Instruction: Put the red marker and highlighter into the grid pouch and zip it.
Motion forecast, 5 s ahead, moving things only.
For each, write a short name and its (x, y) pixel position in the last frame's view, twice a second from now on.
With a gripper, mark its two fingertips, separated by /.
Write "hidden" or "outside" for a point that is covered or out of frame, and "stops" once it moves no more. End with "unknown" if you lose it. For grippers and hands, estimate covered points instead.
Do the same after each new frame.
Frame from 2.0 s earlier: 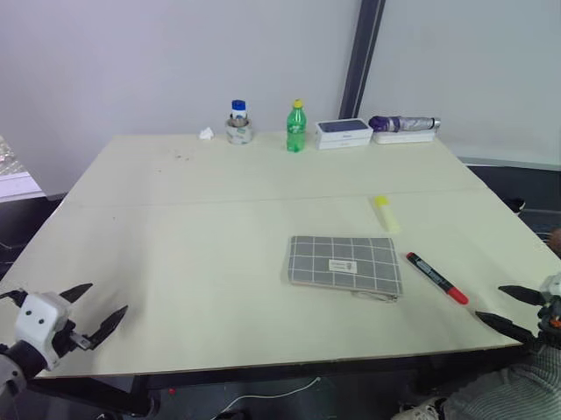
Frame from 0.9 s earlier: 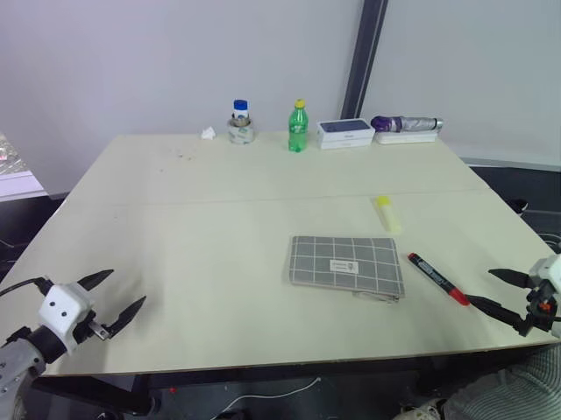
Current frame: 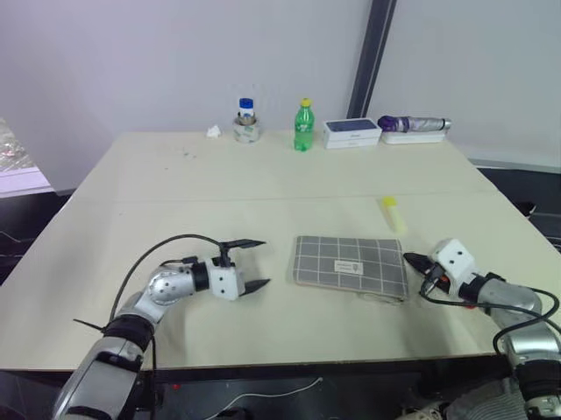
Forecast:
gray grid zipper pouch: (347, 266) (347, 266) (350, 262) (347, 263) (340, 265) (337, 267) (337, 266) (322, 258) (295, 249) (285, 245) (279, 244)
left gripper: (266, 242)/(271, 279) (290, 245)/(289, 281) (298, 246)/(294, 283) (298, 252)/(293, 289) (294, 254)/(287, 288) (295, 255)/(286, 290) (306, 266)/(294, 285) (293, 265)/(287, 273) (266, 261)/(261, 270) (259, 260)/(256, 269) (256, 259)/(255, 268)
right gripper: (402, 255)/(405, 261) (394, 255)/(396, 262) (398, 258)/(398, 265) (391, 259)/(392, 265) (381, 256)/(384, 262) (372, 254)/(375, 260) (369, 255)/(373, 261) (373, 249)/(366, 260) (380, 239)/(356, 258) (348, 253)/(332, 265) (327, 254)/(320, 261)

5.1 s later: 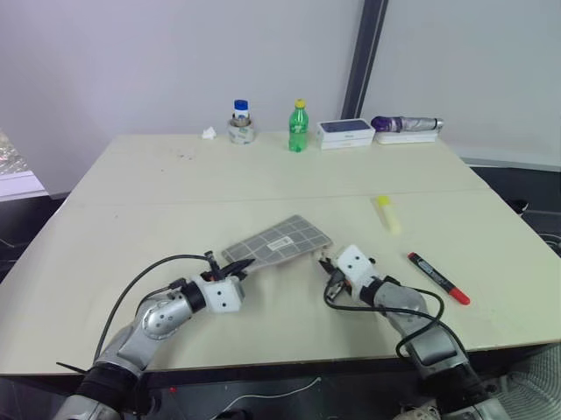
gray grid zipper pouch: (278, 243) (284, 235) (288, 230) (278, 231) (275, 231) (278, 230) (281, 229) (282, 228) (283, 228) (289, 234) (297, 242)
yellow highlighter: (387, 214) (387, 214) (387, 214) (387, 214) (387, 214) (387, 214) (375, 221) (354, 233) (333, 244) hidden hidden
left gripper: (255, 259)/(254, 268) (265, 250)/(264, 258) (270, 243)/(270, 251) (260, 243)/(262, 250) (255, 244)/(257, 251) (260, 243)/(261, 250) (263, 242)/(264, 249) (263, 240)/(265, 247) (264, 239)/(266, 246) (269, 246)/(270, 253) (277, 255)/(276, 262)
right gripper: (323, 255)/(318, 260) (294, 251)/(288, 266) (286, 245)/(276, 279) (346, 234)/(323, 262) (387, 220)/(355, 236) (397, 215)/(372, 223) (387, 222)/(370, 227) (369, 235)/(354, 243) (350, 249)/(339, 259) (335, 254)/(328, 264) (318, 254)/(314, 264)

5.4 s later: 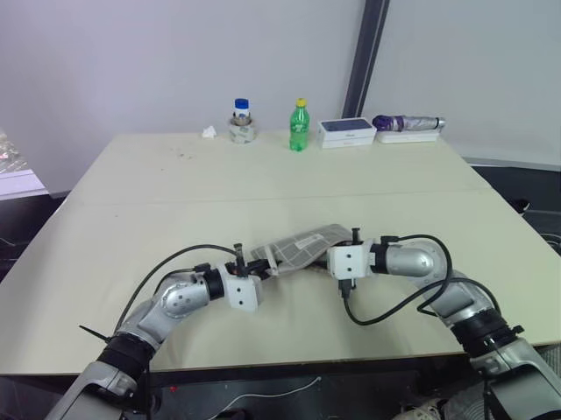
red and black marker: hidden hidden hidden (438, 278) (438, 278) (373, 274) (354, 268) (296, 262) hidden hidden hidden
left gripper: (282, 262)/(280, 269) (278, 256)/(277, 263) (273, 253)/(272, 260) (269, 252)/(269, 259) (273, 255)/(273, 262) (275, 257)/(274, 264) (275, 258)/(274, 265) (273, 262)/(272, 269) (276, 264)/(274, 271) (278, 266)/(276, 273) (284, 263)/(282, 270)
right gripper: (305, 255)/(303, 264) (305, 240)/(302, 264) (304, 224)/(301, 267) (415, 243)/(386, 270) (462, 275)/(433, 290) (380, 276)/(375, 283) (360, 265)/(357, 274) (301, 257)/(299, 265) (301, 242)/(290, 260) (301, 227)/(281, 254) (290, 238)/(276, 259)

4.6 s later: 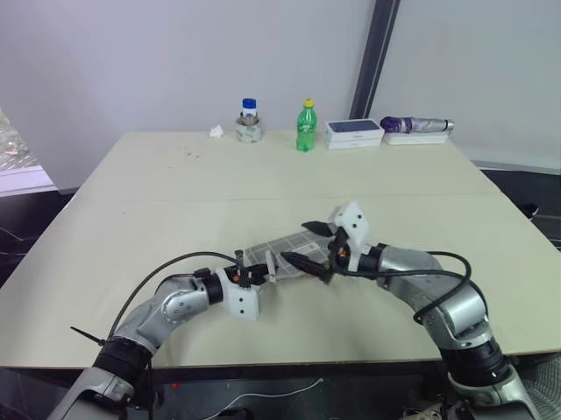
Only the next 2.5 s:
gray grid zipper pouch: (301, 253) (306, 250) (310, 248) (298, 248) (283, 253) (280, 255)
left gripper: (279, 267)/(276, 274) (285, 262)/(282, 270) (288, 259)/(286, 266) (274, 261)/(271, 269) (233, 258)/(239, 278) (176, 271)/(197, 298)
right gripper: (301, 224)/(280, 253) (289, 240)/(276, 259) (282, 249)/(277, 256) (318, 242)/(316, 245) (363, 229)/(350, 238) (389, 240)/(370, 260)

